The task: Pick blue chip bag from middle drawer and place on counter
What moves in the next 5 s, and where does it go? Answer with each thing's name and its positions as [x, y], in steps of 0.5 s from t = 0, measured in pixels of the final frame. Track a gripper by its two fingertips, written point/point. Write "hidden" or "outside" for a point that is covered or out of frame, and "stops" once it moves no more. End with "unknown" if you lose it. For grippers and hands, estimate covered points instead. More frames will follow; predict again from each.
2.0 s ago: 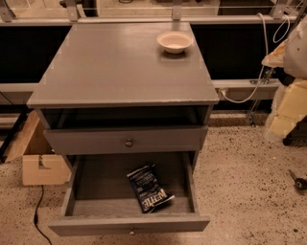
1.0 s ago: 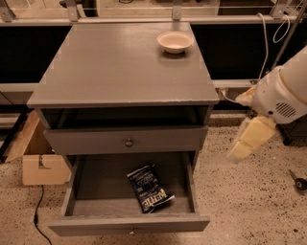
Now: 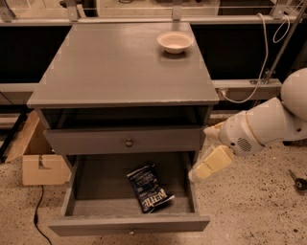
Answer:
robot gripper with yellow fingers: [192, 178]/[204, 131] [188, 196]/[200, 147] [182, 212]/[193, 165] [176, 214]/[188, 169] [171, 212]/[184, 168] [165, 207]/[178, 167] [160, 201]/[175, 167] [157, 200]/[171, 169] [153, 198]/[167, 172] [151, 196]/[163, 175] [151, 190]/[158, 176]

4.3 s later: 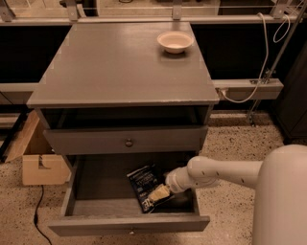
blue chip bag: [149, 189] [147, 188] [144, 187] [145, 184] [152, 181] [155, 180] [152, 177] [145, 153] [141, 120] [141, 108] [140, 71]
robot gripper with yellow fingers: [151, 198]/[165, 174] [151, 192]/[159, 176] [151, 187]/[154, 177] [154, 181]/[154, 176] [162, 178]/[163, 173] [166, 178]/[167, 171] [164, 174]/[165, 168] [158, 150]/[159, 144] [156, 118]/[156, 111] [155, 106]/[156, 99] [153, 69]/[154, 62]

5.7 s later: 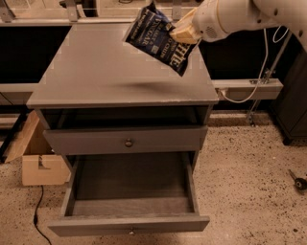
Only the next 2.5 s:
blue chip bag: [161, 39] [176, 53] [185, 67] [185, 72] [185, 74] [184, 75]
robot gripper with yellow fingers: [171, 34]/[172, 30] [182, 47]/[183, 42] [190, 60]/[191, 56] [189, 69]/[194, 59] [187, 73]/[198, 56] [187, 73]/[201, 53]

